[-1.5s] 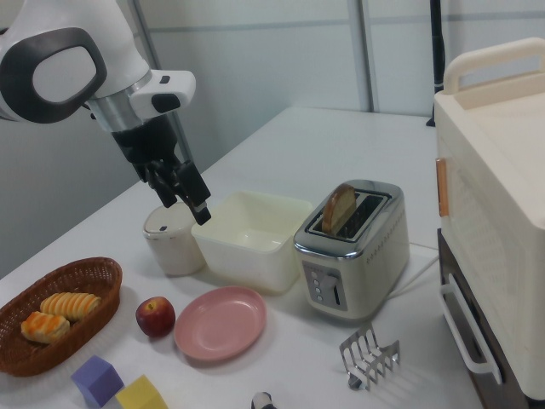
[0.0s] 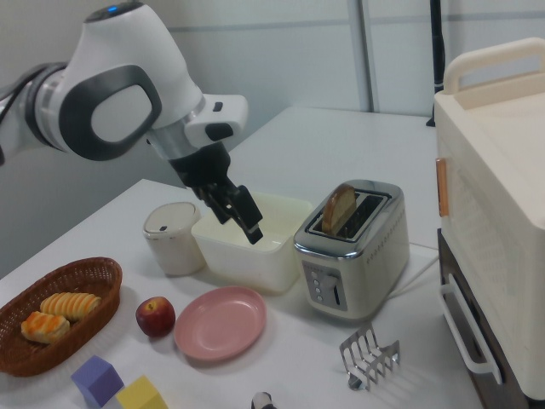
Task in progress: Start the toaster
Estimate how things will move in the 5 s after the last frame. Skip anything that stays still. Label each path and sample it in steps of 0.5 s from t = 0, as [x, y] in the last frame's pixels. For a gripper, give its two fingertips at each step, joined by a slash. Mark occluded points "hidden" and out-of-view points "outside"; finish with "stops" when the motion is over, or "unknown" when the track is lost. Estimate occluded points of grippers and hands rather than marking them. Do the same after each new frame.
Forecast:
bread slice: [340, 213] [340, 213] [340, 213] [340, 213] [340, 214] [340, 216] [340, 219] [341, 227] [341, 230] [340, 219] [340, 213]
toaster lever: [329, 282] [329, 282] [329, 282] [329, 282] [329, 283] [329, 286] [329, 289] [331, 298] [331, 301] [330, 288] [329, 282]
gripper: [257, 238]/[229, 220] [271, 240]/[269, 238] [303, 256]/[303, 256] [322, 274]/[322, 273] [333, 287]/[333, 286] [335, 288]/[334, 288] [334, 290]/[334, 290] [337, 299]/[337, 299] [339, 306]/[339, 306] [340, 304]/[340, 304] [322, 259]/[321, 259]

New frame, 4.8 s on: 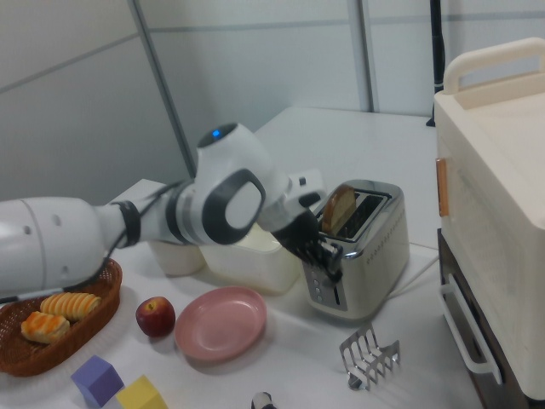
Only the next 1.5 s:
gripper: [339, 279]/[339, 279] [285, 240]/[284, 239] [245, 224]/[228, 217] [229, 223]/[198, 206]

